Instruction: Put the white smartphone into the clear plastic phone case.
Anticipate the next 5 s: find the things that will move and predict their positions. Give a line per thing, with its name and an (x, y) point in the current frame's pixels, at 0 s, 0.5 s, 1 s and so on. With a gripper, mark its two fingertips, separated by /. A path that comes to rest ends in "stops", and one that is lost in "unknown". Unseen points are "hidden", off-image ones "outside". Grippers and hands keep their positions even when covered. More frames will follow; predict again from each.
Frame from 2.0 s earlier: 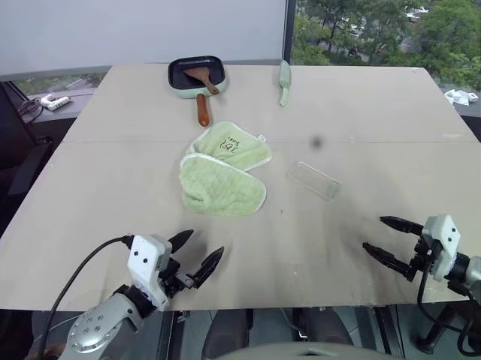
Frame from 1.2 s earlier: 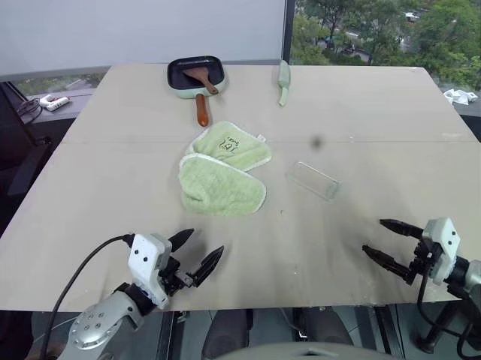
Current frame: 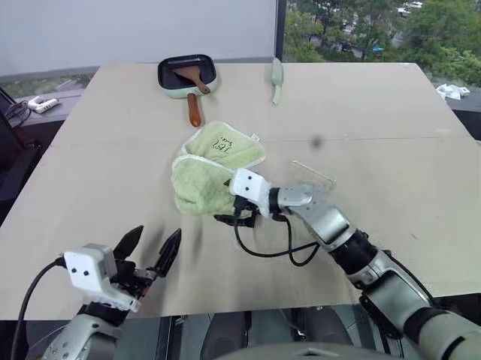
green towel: (216, 172) (215, 170) (255, 138) (362, 107) (418, 135) (411, 158) stops
clear plastic phone case: (310, 180) (310, 180) (310, 180) (310, 180) (310, 180) (310, 180) (310, 180) (310, 180) (310, 180) (310, 179) (306, 196)
left gripper: (144, 225)/(180, 228) (154, 228)/(189, 234) (174, 205)/(207, 218) (213, 173)/(243, 196) (224, 166)/(254, 191) (231, 171)/(259, 198) (234, 187)/(256, 215) (208, 179)/(223, 207) (186, 190)/(198, 220) (180, 193)/(191, 224) (185, 195)/(196, 228)
right gripper: (224, 183)/(213, 217) (219, 194)/(216, 199) (278, 127)/(275, 131) (395, 58)/(393, 62) outside (420, 159)/(409, 168) (413, 140)/(390, 158) (339, 177)/(324, 201) (317, 179)/(303, 197) (308, 185)/(303, 191) (305, 200)/(304, 210)

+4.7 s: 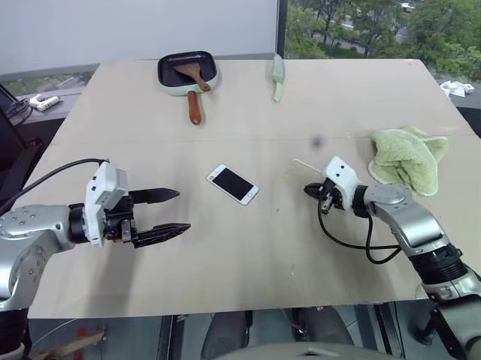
clear plastic phone case: (310, 178) (304, 209) (300, 225) stops
white smartphone: (234, 185) (234, 185) (234, 185) (234, 185) (233, 185) (233, 184) (237, 181) (241, 173) (238, 173) (241, 171) (245, 170)
left gripper: (180, 193)/(191, 225) (189, 196)/(199, 230) (192, 197)/(202, 232) (177, 200)/(193, 232) (159, 206)/(183, 233) (158, 207)/(183, 233) (161, 205)/(185, 231) (168, 201)/(191, 228) (164, 206)/(188, 232) (165, 205)/(189, 231) (167, 203)/(191, 229)
right gripper: (307, 186)/(304, 190) (304, 210)/(304, 224) (296, 206)/(295, 233) (270, 184)/(260, 212) (240, 183)/(226, 200) (236, 183)/(227, 200) (246, 179)/(238, 190) (267, 165)/(259, 171) (256, 166)/(244, 186) (258, 165)/(248, 183) (261, 164)/(252, 181)

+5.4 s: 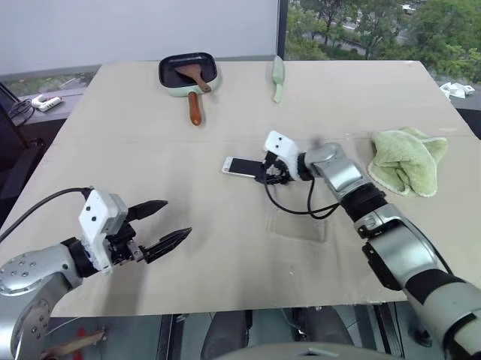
green towel: (409, 160) (407, 160) (401, 157) (396, 155) (393, 155) (393, 155) (393, 155) (404, 158) (409, 160) stops
white smartphone: (247, 168) (252, 168) (246, 168) (242, 169) (238, 169) (236, 171) (238, 170) (274, 172) (309, 179) (320, 201) (311, 222)
left gripper: (168, 202)/(192, 228) (171, 204)/(194, 230) (170, 204)/(193, 230) (167, 203)/(192, 229) (165, 202)/(189, 227) (166, 202)/(189, 229) (166, 202)/(189, 228) (177, 200)/(199, 227) (194, 196)/(213, 225) (228, 189)/(236, 221) (262, 197)/(262, 216)
right gripper: (264, 163)/(255, 178) (288, 156)/(279, 175) (269, 153)/(259, 177) (262, 157)/(251, 181) (262, 160)/(252, 186) (260, 164)/(250, 184) (262, 164)/(252, 184) (297, 167)/(288, 188) (332, 176)/(324, 198) (345, 196)/(338, 223) (334, 212)/(331, 241)

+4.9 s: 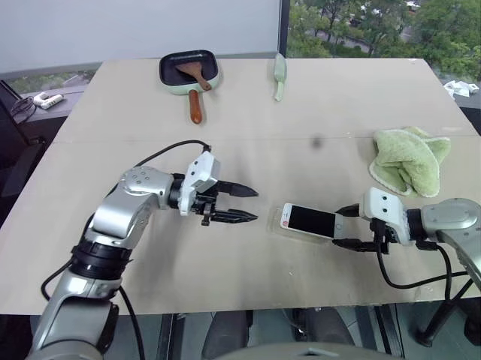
white smartphone: (312, 221) (309, 223) (314, 224) (313, 229) (313, 232) (314, 233) (314, 232) (313, 232) (316, 232) (308, 229) (298, 220)
left gripper: (259, 194)/(258, 218) (278, 209)/(277, 212) (291, 212)/(289, 215) (292, 218)/(290, 220) (293, 219)/(292, 222) (295, 218)/(293, 221) (295, 218)/(293, 220) (256, 192)/(255, 194) (274, 215)/(274, 218) (275, 215)/(274, 218) (271, 209)/(269, 212)
right gripper: (335, 212)/(331, 241) (331, 213)/(328, 241) (336, 212)/(334, 242) (334, 217)/(332, 247) (334, 220)/(332, 250) (343, 225)/(338, 256) (356, 227)/(352, 244) (356, 238)/(354, 241) (347, 239)/(346, 243) (338, 236)/(337, 240) (327, 224)/(326, 229)

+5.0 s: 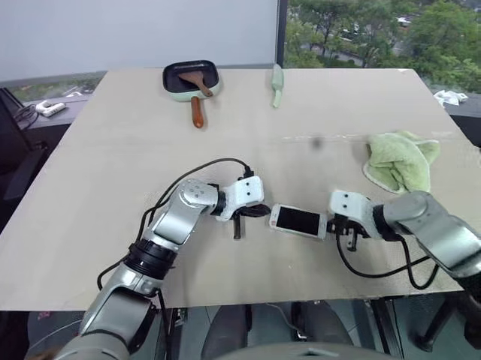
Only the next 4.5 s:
clear plastic phone case: (298, 222) (296, 210) stops
white smartphone: (298, 220) (296, 209) stops
left gripper: (271, 209)/(269, 212) (270, 200)/(269, 203) (284, 187)/(283, 191) (289, 208)/(287, 210) (286, 209)/(284, 211) (283, 209)/(282, 212) (282, 210)/(281, 213) (270, 210)/(273, 219) (241, 212)/(253, 233) (219, 214)/(236, 241)
right gripper: (327, 224)/(326, 229) (325, 206)/(324, 210) (331, 189)/(330, 192) (319, 197)/(317, 200) (317, 199)/(316, 201) (318, 208)/(317, 211) (318, 214)/(316, 217) (325, 217)/(321, 224) (348, 217)/(337, 236) (364, 212)/(348, 239)

